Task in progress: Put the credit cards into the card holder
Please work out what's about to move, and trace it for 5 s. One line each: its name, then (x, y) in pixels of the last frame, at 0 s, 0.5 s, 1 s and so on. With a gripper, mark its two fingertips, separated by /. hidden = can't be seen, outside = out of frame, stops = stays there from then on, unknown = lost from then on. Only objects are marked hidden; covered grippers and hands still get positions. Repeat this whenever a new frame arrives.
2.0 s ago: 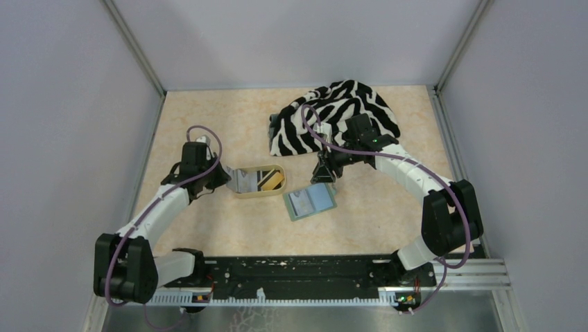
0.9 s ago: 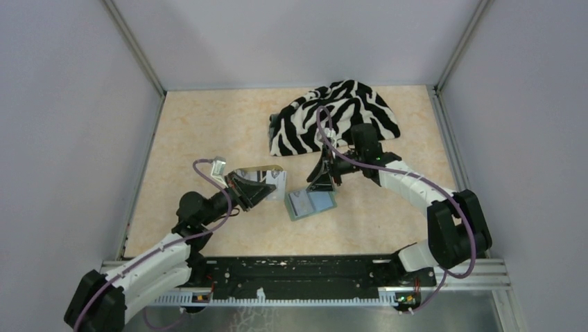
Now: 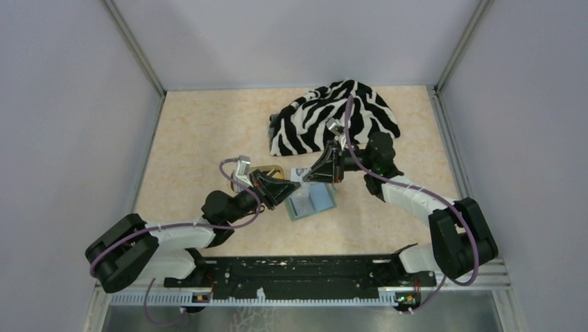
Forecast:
silver credit card: (300, 183) (302, 186) (304, 187) (307, 185) (314, 183) (315, 192) stops
robot's left gripper: (299, 182)/(299, 182) (294, 184)/(301, 198) (303, 198)/(305, 201) (305, 199)/(306, 202) (287, 209)/(291, 210) (293, 207)/(296, 206) (300, 202)/(302, 202) (297, 205)/(297, 205) stops
robot's right gripper: (303, 177)/(303, 176) (304, 178)/(304, 178) (306, 184)/(306, 184) (307, 182)/(307, 182) (318, 181)/(318, 181) (318, 192)/(318, 192) stops

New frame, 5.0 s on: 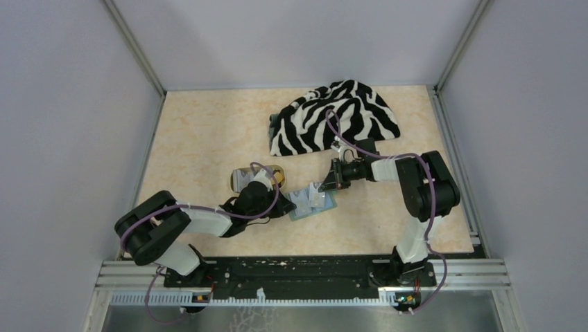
silver credit card: (317, 194) (316, 194) (315, 194) (314, 198) (311, 202) (311, 202) (310, 203) (307, 203) (303, 205) hidden hidden
robot's left gripper: (295, 205)/(295, 205) (295, 205)/(295, 205) (295, 205)/(295, 205) (295, 205)/(295, 205) (295, 206)/(295, 206) (295, 206)/(295, 206) (296, 206)/(296, 206) (297, 206)/(297, 206) (297, 207)/(297, 206) (315, 200)/(315, 200) (321, 204)/(321, 204)
robot's right gripper: (319, 190)/(319, 190) (320, 188)/(320, 188) (318, 188)/(318, 188) (317, 191)/(317, 191) (313, 197)/(313, 197) (315, 197)/(315, 197) (314, 199)/(314, 199) (311, 199)/(311, 199) (304, 199)/(307, 200) stops

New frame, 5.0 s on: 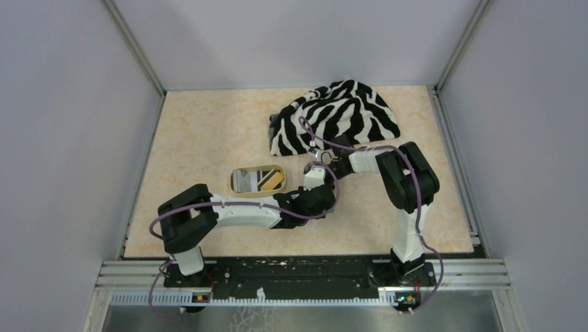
robot's left gripper: (320, 204)/(320, 204) (321, 202)/(321, 202) (310, 201)/(314, 201) (303, 200)/(312, 200) (297, 195)/(313, 195) (275, 186)/(296, 189) (235, 167)/(256, 164) (226, 175)/(244, 168) (229, 181)/(244, 175) (233, 183)/(244, 179) (237, 182)/(248, 178)
robot's right gripper: (303, 200)/(307, 200) (303, 200)/(307, 200) (303, 199)/(307, 200) (304, 197)/(308, 197) (311, 186)/(315, 184) (321, 164)/(325, 160) (315, 171)/(322, 154) (316, 180)/(322, 161) stops

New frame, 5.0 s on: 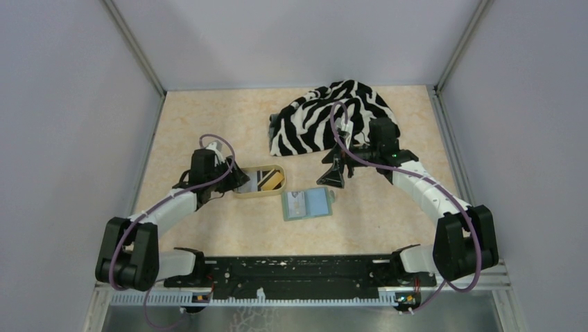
black credit card: hidden hidden hidden (231, 179) (230, 178) (226, 175) (237, 170) (280, 186) (291, 181) (294, 182) (295, 186)
robot's left gripper: (237, 182)/(248, 178) (239, 181)/(247, 178) (237, 180)/(245, 176) (235, 180)/(240, 178) (233, 179)/(233, 179) (226, 179)/(226, 179) (238, 169)/(238, 169) (278, 186)/(278, 186) (291, 179)/(291, 179) (291, 175)/(293, 180) (276, 170)/(288, 182)
robot's right gripper: (316, 181)/(321, 162) (316, 181)/(321, 162) (316, 181)/(321, 162) (316, 181)/(321, 162) (316, 181)/(321, 162) (316, 181)/(321, 162) (316, 184)/(319, 164) (306, 199)/(303, 179) (297, 197)/(295, 182) (294, 188)/(294, 188) (295, 201)/(295, 201)

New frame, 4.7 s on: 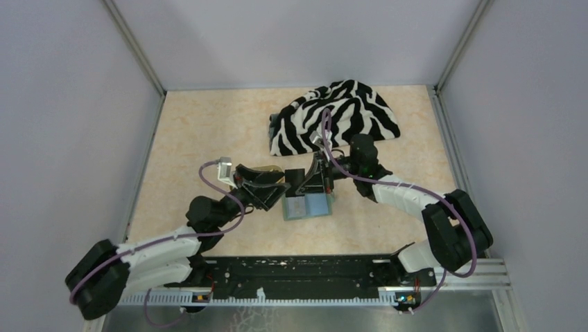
black credit card: (295, 183) (295, 189) (295, 195) (294, 198) (290, 206) (287, 212) (290, 211) (293, 210) (298, 208) (305, 205) (309, 201)
robot's left gripper: (284, 173)/(289, 183) (279, 178)/(290, 188) (291, 190)/(295, 195) (295, 194)/(295, 194) (283, 196)/(283, 196) (284, 205)/(284, 205) (287, 204)/(287, 204) (290, 204)/(290, 204) (295, 202)/(295, 202) (303, 200)/(303, 200) (307, 194)/(307, 194)
robot's right gripper: (294, 191)/(294, 191) (295, 204)/(295, 204) (296, 206)/(296, 206) (296, 207)/(296, 207) (304, 194)/(304, 180) (323, 189)/(329, 176) (327, 195)/(333, 182) (332, 194)/(334, 189) (338, 189)/(338, 189) (343, 182)/(343, 181) (334, 176)/(339, 170)

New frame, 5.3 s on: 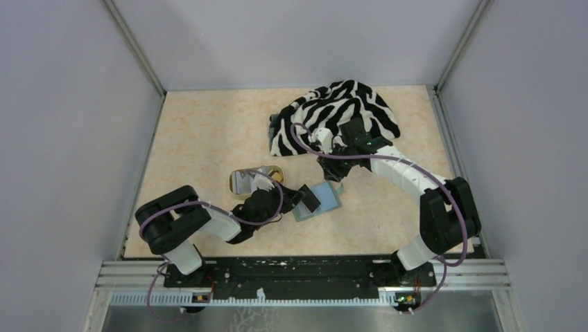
robot's right gripper: (326, 177)/(330, 171) (324, 186)/(327, 180) (324, 193)/(328, 186) stops

